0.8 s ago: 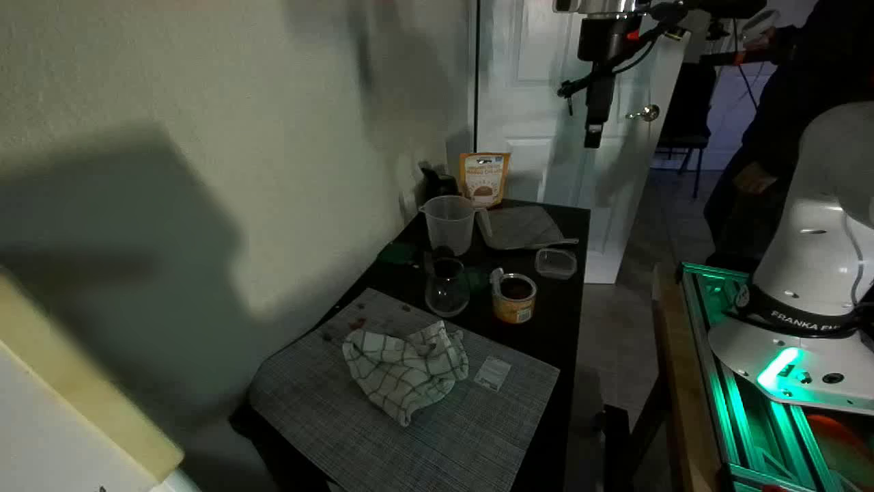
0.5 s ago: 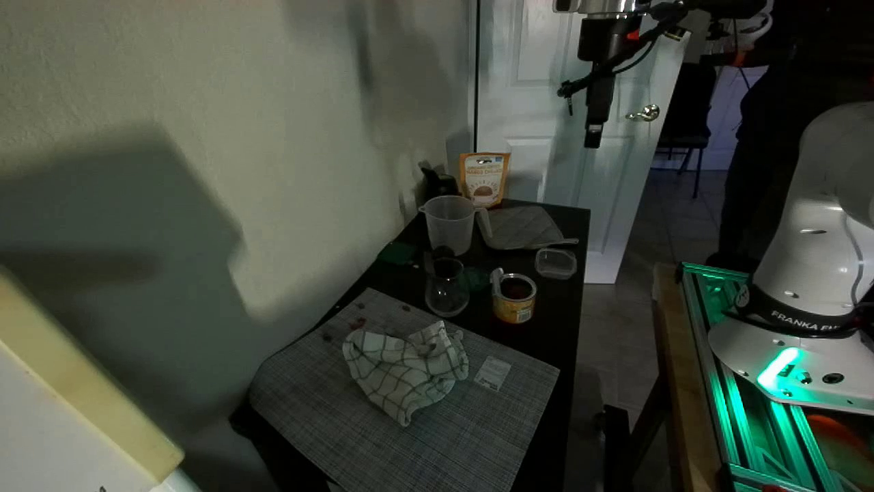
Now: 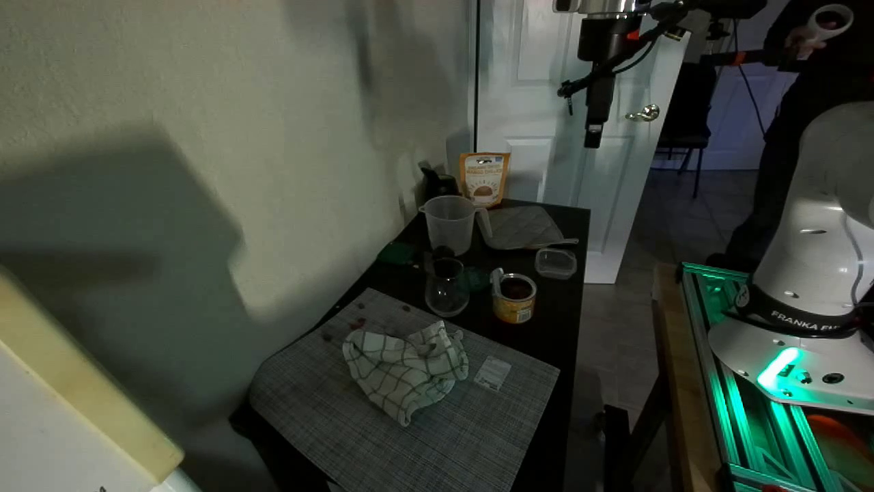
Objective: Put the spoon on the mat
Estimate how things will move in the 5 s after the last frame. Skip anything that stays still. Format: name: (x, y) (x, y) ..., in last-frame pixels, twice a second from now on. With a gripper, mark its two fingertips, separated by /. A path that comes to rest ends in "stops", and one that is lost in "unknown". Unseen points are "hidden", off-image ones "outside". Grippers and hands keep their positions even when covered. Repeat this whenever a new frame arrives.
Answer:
metal spoon: (436, 279) (436, 279) (436, 279) (436, 279) (436, 279) (436, 279) (436, 279) (436, 279) (434, 280) (435, 279) (433, 248)
gripper: (591, 129)/(591, 147) (591, 129)/(591, 147) (589, 132)/(588, 149) (515, 180)/(503, 198) (445, 193)/(417, 216) (444, 211)/(407, 232) (443, 221)/(410, 242) (434, 241)/(408, 258) (425, 258)/(415, 265) (424, 257)/(424, 257) (425, 226)/(424, 227)

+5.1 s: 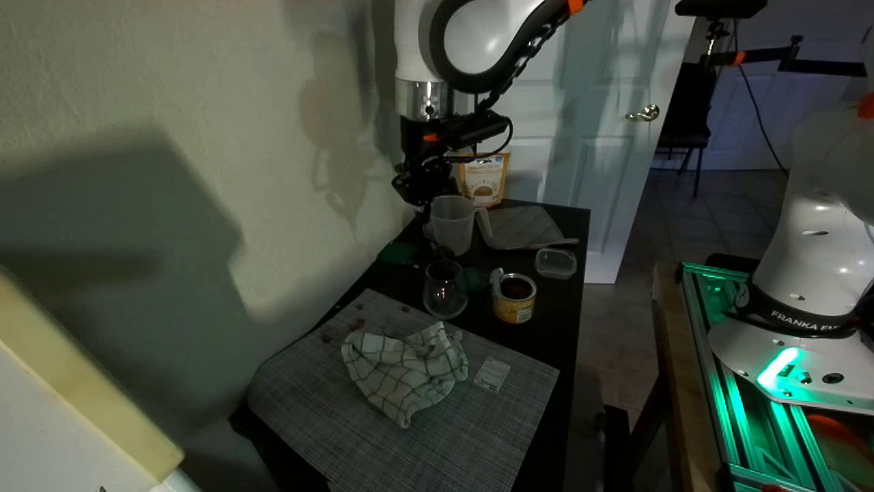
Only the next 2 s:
metal spoon: (433, 243) (417, 213) (412, 243) (401, 285) (388, 324)
gripper: (424, 221)/(423, 221) (409, 186)/(408, 187) (402, 220)/(401, 222) (386, 253)/(386, 255) (378, 287)/(379, 295)

